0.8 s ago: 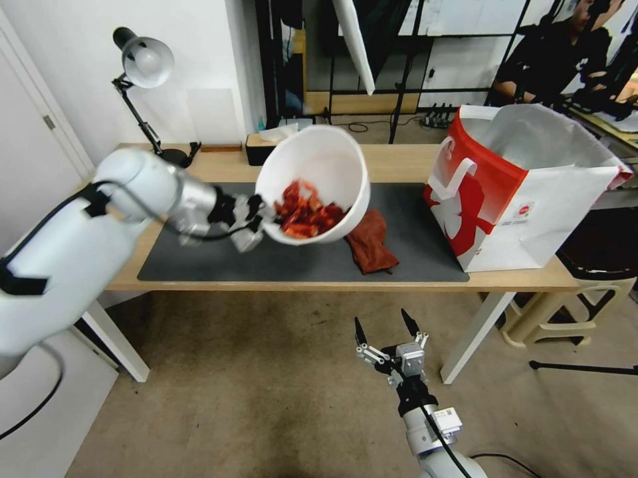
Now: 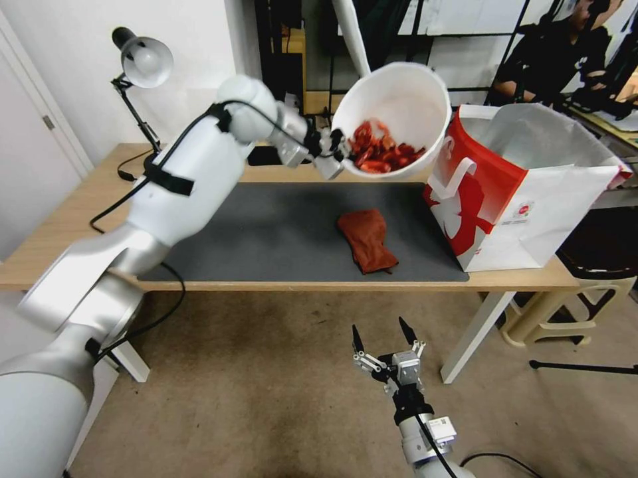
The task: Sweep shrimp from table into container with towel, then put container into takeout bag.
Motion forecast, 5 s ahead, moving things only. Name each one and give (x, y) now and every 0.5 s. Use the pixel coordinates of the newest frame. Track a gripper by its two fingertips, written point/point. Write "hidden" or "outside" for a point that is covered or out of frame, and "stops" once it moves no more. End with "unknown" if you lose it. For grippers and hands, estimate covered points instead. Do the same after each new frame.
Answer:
white round container: (391, 122) (446, 79) (483, 61) (500, 68) (526, 77) (537, 80) (533, 90) (526, 105) (517, 139) (507, 173) (508, 173)
pile of red shrimp: (384, 149) (434, 111) (466, 94) (481, 103) (504, 109) (514, 110) (510, 119) (505, 127) hidden hidden hidden
robot's left gripper: (358, 163)/(358, 163) (404, 127)/(404, 127) (438, 109)/(438, 109) (442, 116)/(442, 116) (463, 128)/(463, 128) (472, 119)/(472, 119) (480, 133)/(480, 133) (476, 134)/(467, 139) (497, 101)/(463, 128) (497, 88)/(456, 130) (478, 69)/(470, 124)

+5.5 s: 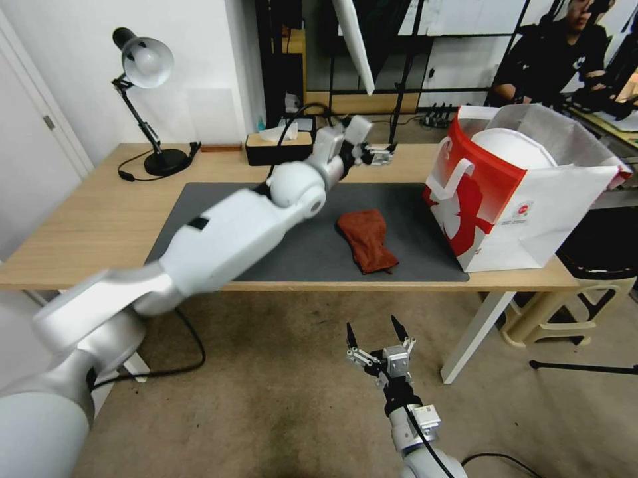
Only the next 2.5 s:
robot's left gripper: (359, 125)/(395, 144) (282, 170)/(321, 180) (222, 216)/(265, 226) (195, 255)/(241, 260) (188, 305)/(235, 305) (197, 306)/(244, 308)
robot's right gripper: (392, 317)/(349, 325) (396, 315)/(352, 322) (406, 313)/(361, 321) (411, 313)/(365, 321) (427, 310)/(379, 315) (433, 311)/(384, 315)

